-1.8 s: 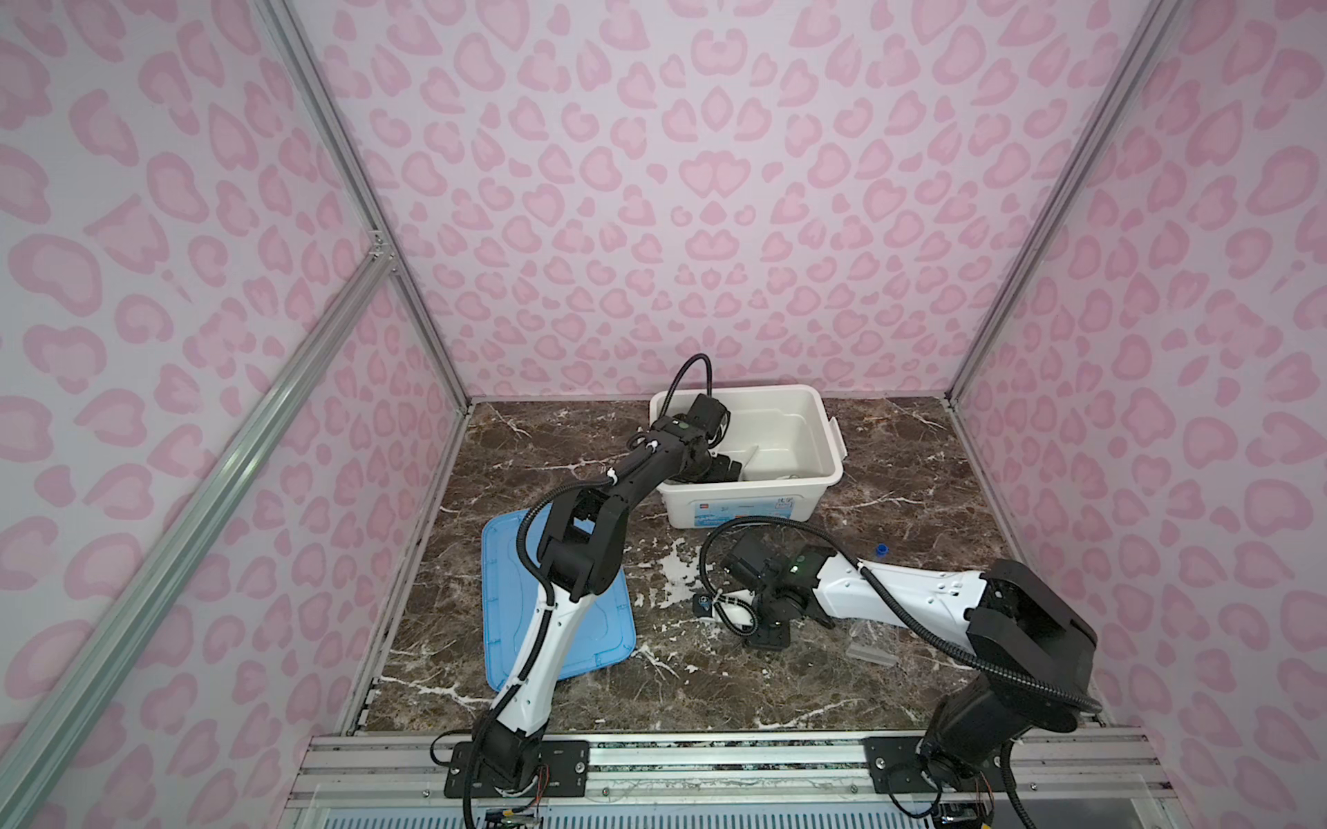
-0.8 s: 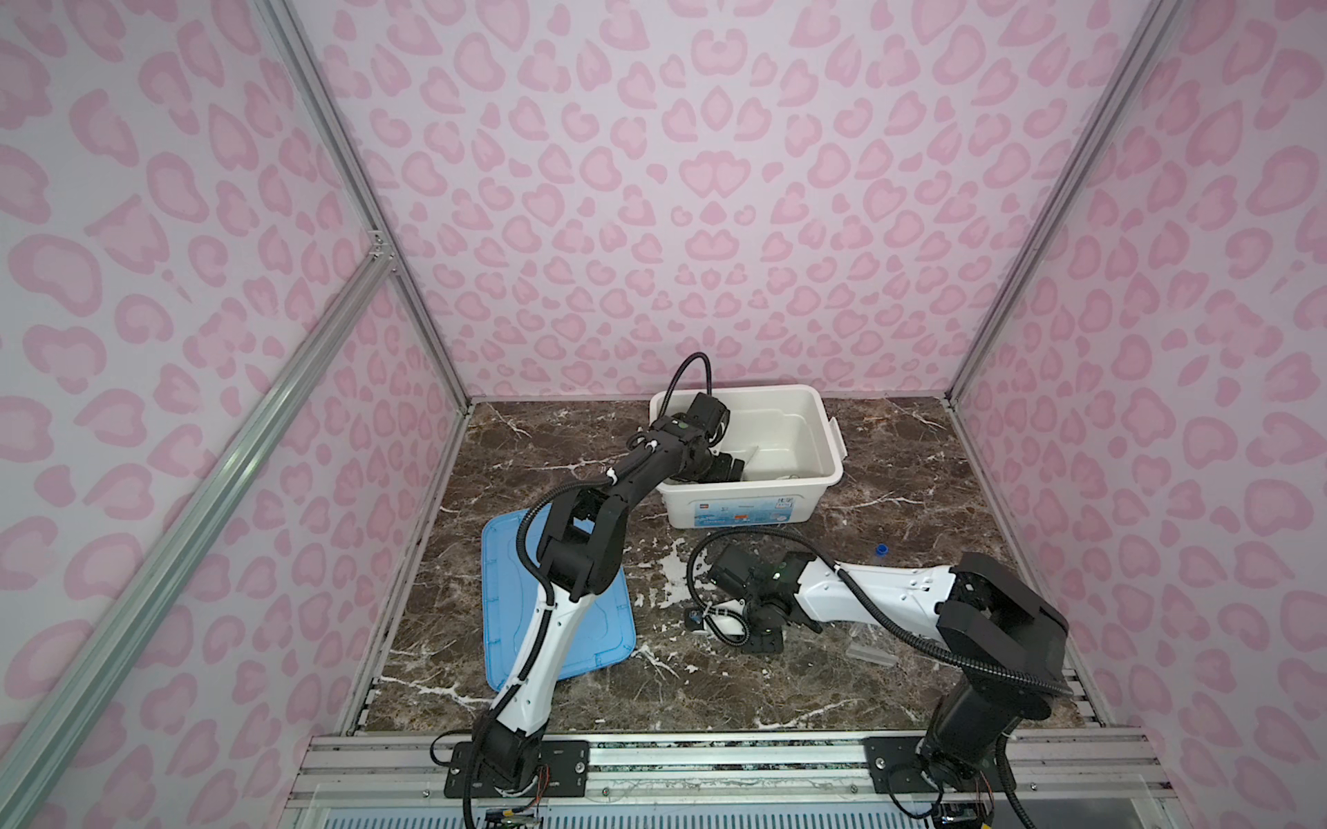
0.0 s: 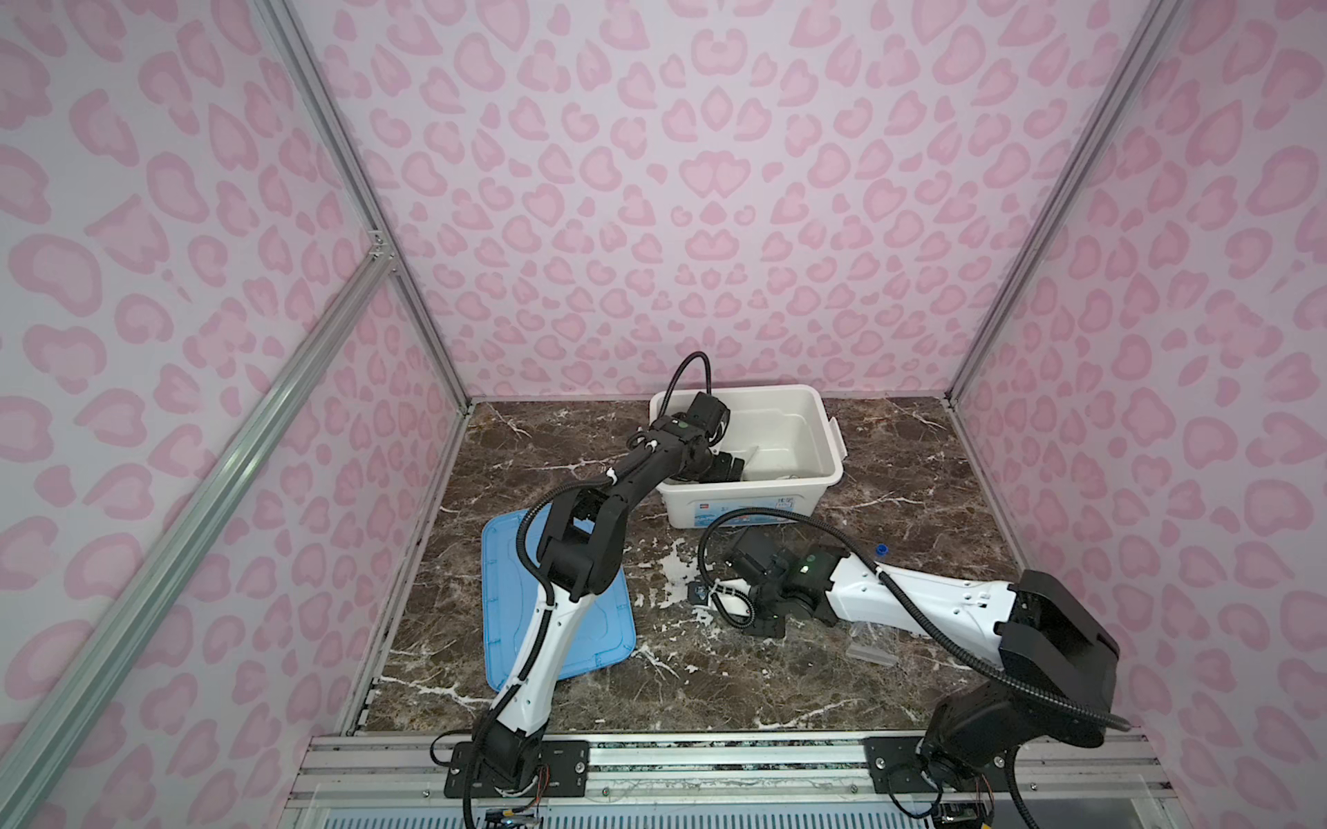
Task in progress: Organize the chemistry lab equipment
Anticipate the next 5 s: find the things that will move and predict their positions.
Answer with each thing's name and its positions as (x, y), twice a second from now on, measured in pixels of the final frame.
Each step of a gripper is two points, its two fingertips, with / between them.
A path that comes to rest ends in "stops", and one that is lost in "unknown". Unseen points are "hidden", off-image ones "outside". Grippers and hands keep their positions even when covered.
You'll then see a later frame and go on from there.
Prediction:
blue plastic lid: (556, 591) (556, 591) (556, 591) (556, 591) (556, 591) (556, 591) (556, 591) (556, 591) (556, 591) (562, 584) (593, 564)
thin metal spatula: (763, 630) (773, 549) (775, 429) (775, 449) (772, 458) (764, 464) (753, 464) stops
robot's left gripper: (696, 474)/(737, 482) (696, 473)/(737, 482) (696, 473)/(737, 482) (696, 438)/(740, 448) (667, 385)/(721, 396) (603, 438)/(660, 442) (483, 536)/(537, 509) (453, 589)/(498, 551) (475, 603)/(504, 579) (492, 602)/(512, 584) (522, 578)/(537, 566)
robot's right gripper: (741, 610)/(741, 609) (748, 521)/(748, 520) (771, 424)/(772, 423) (765, 437)/(766, 437) (764, 451)/(764, 450) (757, 464)/(762, 462) (753, 469)/(768, 466) (748, 447)/(771, 443) (750, 418)/(775, 415) (760, 424)/(785, 422) (768, 429)/(793, 427)

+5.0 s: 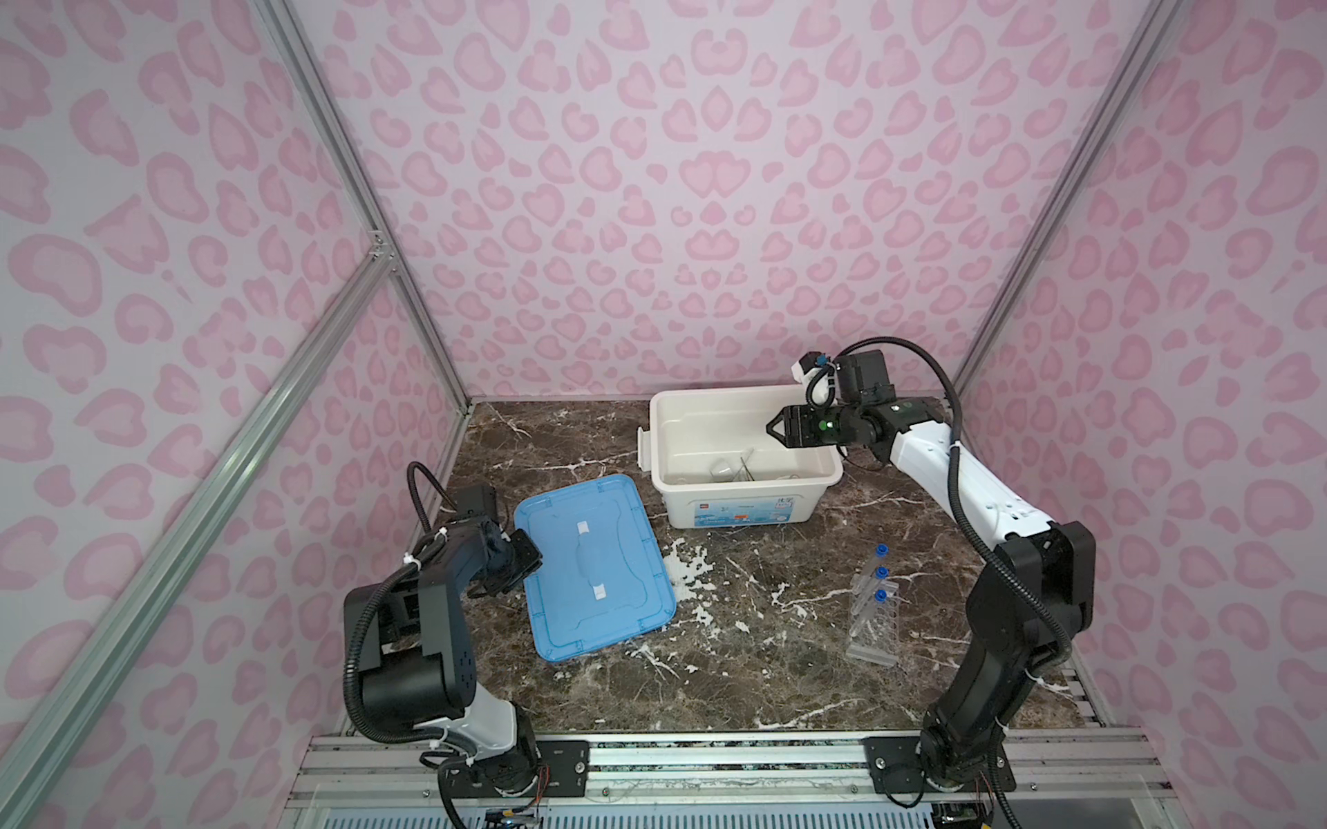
blue plastic lid: (593, 564) (595, 564) (595, 564) (588, 556) (580, 547) (557, 516) (530, 472) (534, 430) (607, 402) (662, 381) (683, 379)
robot's left gripper: (522, 578)/(537, 566) (515, 591)/(532, 577) (523, 594)/(534, 585) (529, 601)/(536, 596) (529, 596)/(530, 595) (504, 555)/(505, 554) (472, 518)/(473, 517) (476, 483)/(478, 482) (547, 450)/(549, 449) (593, 420)/(595, 420) (610, 416)/(611, 416)
robot's right gripper: (768, 429)/(793, 427) (770, 432)/(796, 430) (770, 435)/(795, 433) (770, 435)/(796, 433) (771, 434)/(797, 432) (770, 430)/(796, 428) (757, 428)/(780, 425) (739, 420)/(757, 416) (729, 430)/(742, 428) stops

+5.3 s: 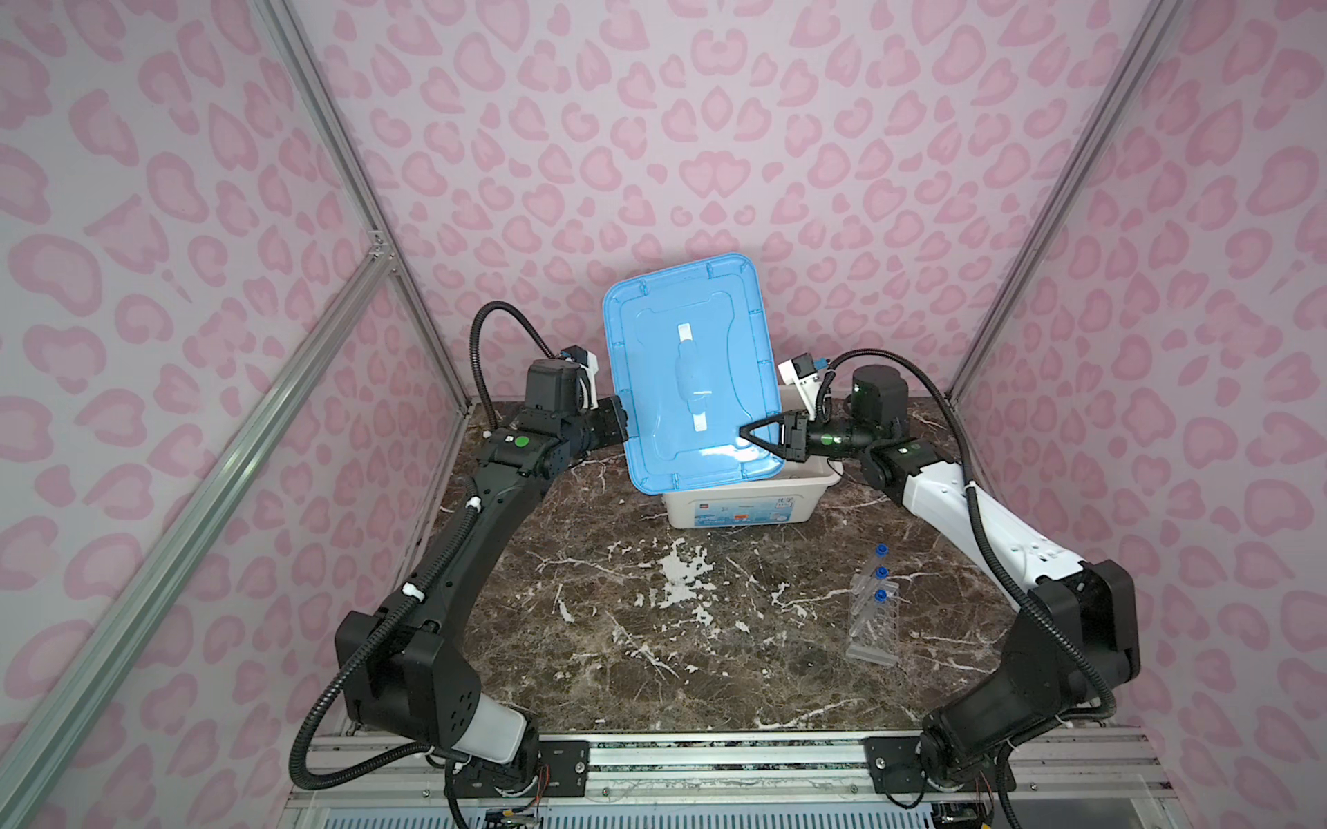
blue plastic lid: (695, 375) (710, 368) (725, 361) (740, 354) (741, 370) (742, 385) (744, 395) (747, 398) (748, 401) stops
robot's left gripper: (625, 416)/(627, 415) (623, 404)/(653, 396) (614, 382)/(655, 368) (605, 348)/(626, 323) (636, 358)/(647, 331) (659, 371)/(666, 352) (664, 378)/(666, 370) (666, 376)/(668, 369) (663, 365)/(664, 359) (663, 366)/(663, 361) (666, 386)/(667, 381)
robot's right gripper: (740, 432)/(743, 430) (765, 425)/(768, 424) (806, 408)/(811, 405) (816, 421)/(821, 416) (803, 430)/(807, 425) (797, 432)/(800, 427) (793, 442)/(796, 437) (788, 455)/(801, 431) (788, 474)/(824, 434) (803, 455)/(842, 421) (804, 438)/(831, 422)

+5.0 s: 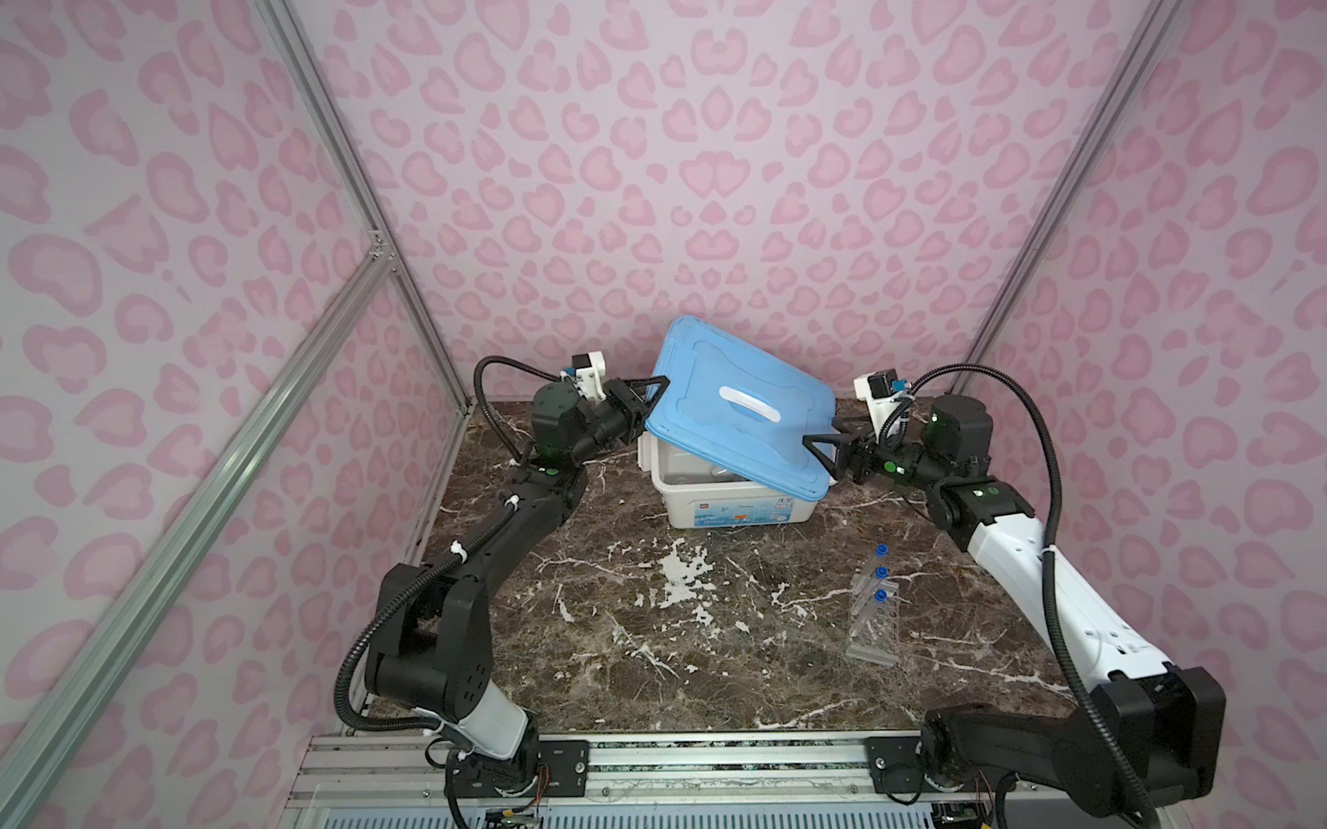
robot's left gripper: (666, 386)/(667, 381) (661, 388)/(662, 384) (671, 394)/(672, 390) (677, 365)/(677, 360) (689, 391)/(689, 386) (679, 398)/(679, 393) (670, 410)/(670, 405) (665, 414)/(665, 409) (667, 412)/(667, 406) (663, 425)/(665, 417) (657, 433)/(662, 423)
robot's right gripper: (804, 438)/(831, 422) (823, 429)/(844, 432) (825, 434)/(843, 442) (829, 433)/(846, 441) (831, 431)/(848, 440) (830, 438)/(847, 447) (822, 438)/(836, 445) stops

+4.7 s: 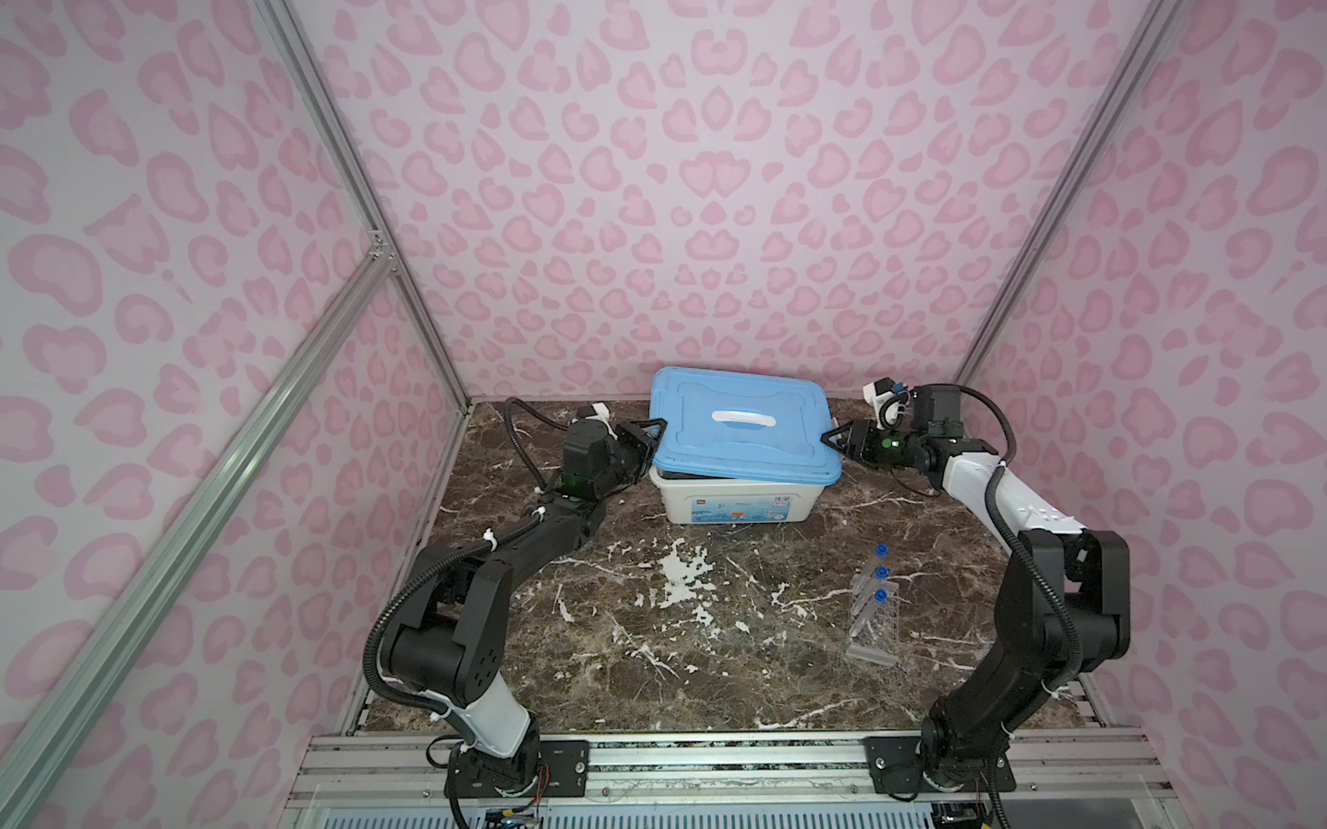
robot's left gripper: (661, 430)/(664, 421) (653, 437)/(659, 426) (648, 446)/(655, 435) (640, 451)/(651, 437) (611, 452)/(641, 423) (634, 454)/(659, 431) (648, 451)/(668, 430) stops

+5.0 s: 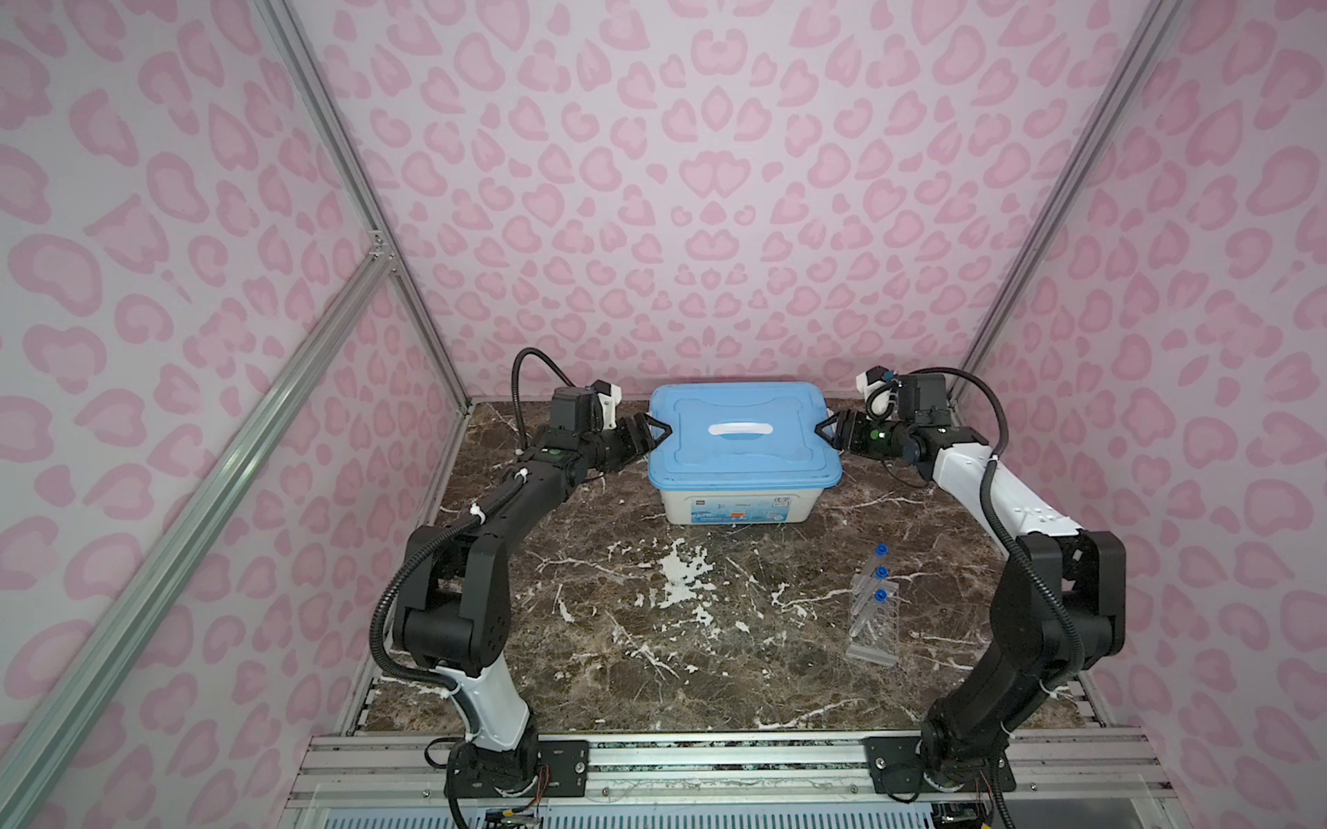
robot's left gripper: (648, 446)/(671, 430) (646, 448)/(670, 435) (648, 447)/(668, 438) (649, 443)/(671, 435) (649, 443)/(673, 436) (632, 439)/(674, 430) (542, 469)/(594, 454) (490, 514)/(544, 496) (484, 528)/(537, 509) (487, 521)/(539, 506) (489, 516)/(540, 502)
robot's right gripper: (815, 429)/(837, 435) (813, 434)/(838, 440) (813, 434)/(831, 438) (812, 432)/(830, 435) (810, 433)/(829, 435) (835, 423)/(867, 429) (900, 465)/(954, 478) (915, 518)/(971, 535) (902, 515)/(956, 529) (894, 509)/(947, 521) (888, 510)/(941, 520)

